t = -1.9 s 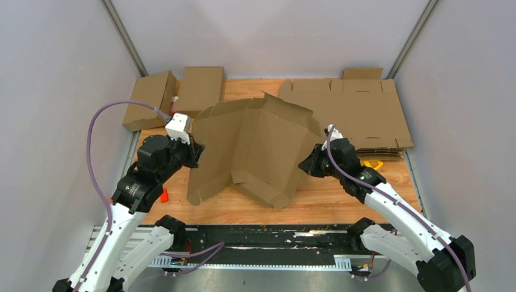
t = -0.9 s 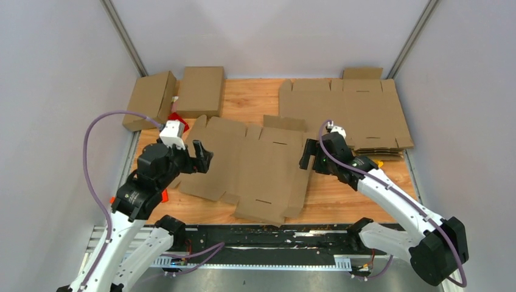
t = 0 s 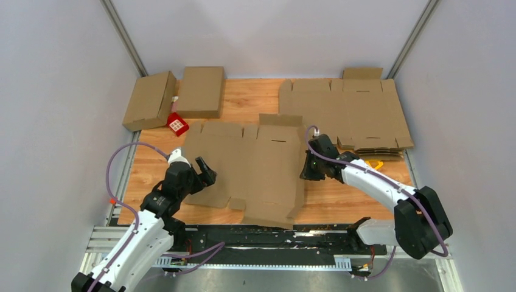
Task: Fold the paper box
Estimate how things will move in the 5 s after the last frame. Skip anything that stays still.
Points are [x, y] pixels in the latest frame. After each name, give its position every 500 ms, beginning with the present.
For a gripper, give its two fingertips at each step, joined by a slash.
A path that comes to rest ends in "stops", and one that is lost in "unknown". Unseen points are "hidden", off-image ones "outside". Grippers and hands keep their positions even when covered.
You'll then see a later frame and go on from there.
brown cardboard box blank: [248, 168] [270, 159] [271, 164] [276, 163] [278, 164] [259, 165] [255, 166] [258, 169] [264, 167] stops
robot's left gripper: [196, 181]/[214, 173] [193, 171]/[210, 162] [199, 165]/[215, 156] [222, 160]/[227, 157] [228, 160]/[231, 157] [225, 158]/[229, 155] [195, 155]/[211, 148] [187, 164]/[204, 157] [207, 160]/[220, 155] [210, 161]/[223, 157] [211, 162]/[223, 157]
robot's right gripper: [301, 176]/[302, 176] [326, 166]/[327, 167] [329, 167]/[331, 168] [328, 168]/[329, 168] [323, 169]/[325, 169] [306, 174]/[320, 175] [305, 173]/[315, 174] [319, 170]/[320, 170] [317, 172]/[318, 172] [301, 173]/[325, 171] [289, 178]/[313, 166]

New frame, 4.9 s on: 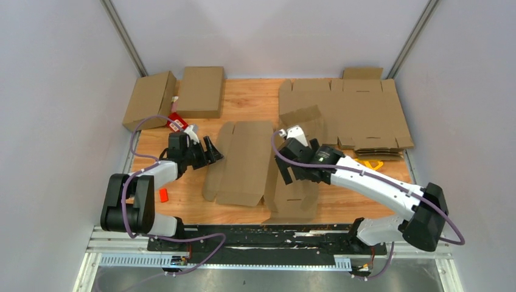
brown cardboard box blank: [264, 165] [263, 167] [266, 168] [264, 171] [260, 174] [260, 175] [260, 175] [260, 175] [259, 174] [259, 173] [259, 169]
robot's left gripper: [211, 161]/[223, 157] [211, 161]/[223, 157] [214, 159]/[230, 160] [217, 165]/[236, 171] [211, 161]/[227, 163] [249, 201]/[256, 212] [259, 195]/[267, 216] [257, 197]/[263, 218] [257, 190]/[263, 203] [253, 188]/[261, 203] [252, 184]/[262, 199]
robot's right gripper: [290, 175]/[314, 164] [290, 182]/[313, 169] [311, 172]/[314, 172] [316, 168]/[317, 168] stops

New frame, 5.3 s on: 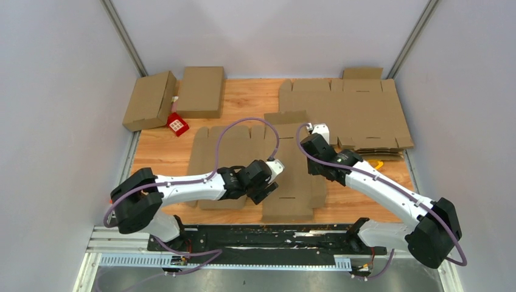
brown cardboard box blank: [258, 167] [257, 164] [257, 164] [258, 162] [257, 162] [256, 161] [251, 162] [247, 163] stops
robot's left gripper: [251, 180]/[262, 193] [245, 176]/[257, 187] [245, 175]/[255, 184] [246, 177]/[256, 184] [247, 176]/[256, 184] [247, 177]/[256, 184] [248, 177]/[257, 185] [248, 177]/[257, 185] [247, 178]/[254, 185] [249, 182]/[250, 183] [249, 182]/[250, 183]
robot's right gripper: [313, 166]/[315, 165] [303, 172]/[322, 169] [305, 182]/[323, 181] [307, 199]/[323, 199] [306, 199]/[314, 200] [307, 180]/[315, 181] [310, 176]/[319, 177] [308, 167]/[316, 167] [308, 161]/[313, 161] [302, 157]/[313, 158] [309, 147]/[314, 148]

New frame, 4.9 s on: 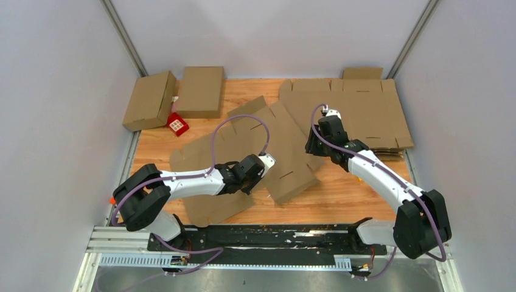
robot's right gripper: [307, 147]/[314, 148] [323, 158]/[323, 158] [323, 176]/[324, 177] [308, 150]/[309, 150] [305, 148]/[305, 149] [300, 147]/[301, 147] [301, 150]/[301, 150] [305, 169]/[306, 169] [309, 174]/[310, 174] [315, 170]/[316, 171] [314, 178]/[315, 178]

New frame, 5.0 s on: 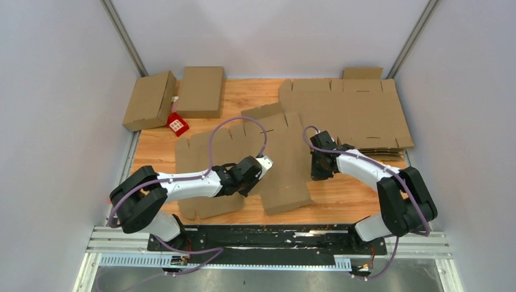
brown cardboard box blank: [247, 164] [246, 163] [245, 163] [244, 163] [242, 164] [248, 162] [257, 157] [267, 152] [272, 151] [269, 151] [267, 152]
robot's left gripper: [247, 184]/[248, 185] [247, 184]/[248, 185] [247, 184]/[248, 185] [247, 184]/[249, 185] [248, 185]/[249, 186] [239, 170]/[254, 183] [194, 159]/[216, 158] [200, 169]/[216, 162] [211, 166]/[219, 163] [209, 166]/[217, 163] [209, 167]/[209, 167]
robot's right gripper: [314, 178]/[315, 178] [313, 167]/[321, 168] [302, 165]/[318, 170] [303, 162]/[313, 164] [294, 156]/[302, 157] [302, 156]/[303, 156] [322, 151]/[323, 151] [324, 153]/[325, 153] stops

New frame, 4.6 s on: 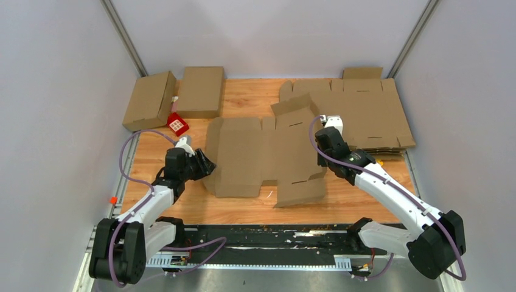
brown cardboard box blank: [268, 152] [267, 152] [260, 138] [260, 128] [262, 132] [263, 137] [255, 138] [254, 142] [260, 145] stops
robot's left gripper: [207, 168]/[215, 165] [208, 163]/[208, 163] [210, 141]/[210, 141] [223, 147]/[223, 147] [229, 157]/[229, 157] [226, 161]/[226, 161] [217, 161]/[225, 165] [215, 153]/[217, 154] [223, 155]/[223, 155] [228, 160]/[228, 160] [227, 162]/[227, 162]
robot's right gripper: [323, 155]/[324, 155] [321, 156]/[322, 156] [311, 146]/[311, 146] [297, 145]/[299, 145] [294, 140]/[303, 140] [300, 128]/[301, 128] [306, 126]/[307, 126] [306, 126]/[307, 126] [297, 145]/[314, 141] [287, 160]/[306, 153] [279, 160]/[300, 151]

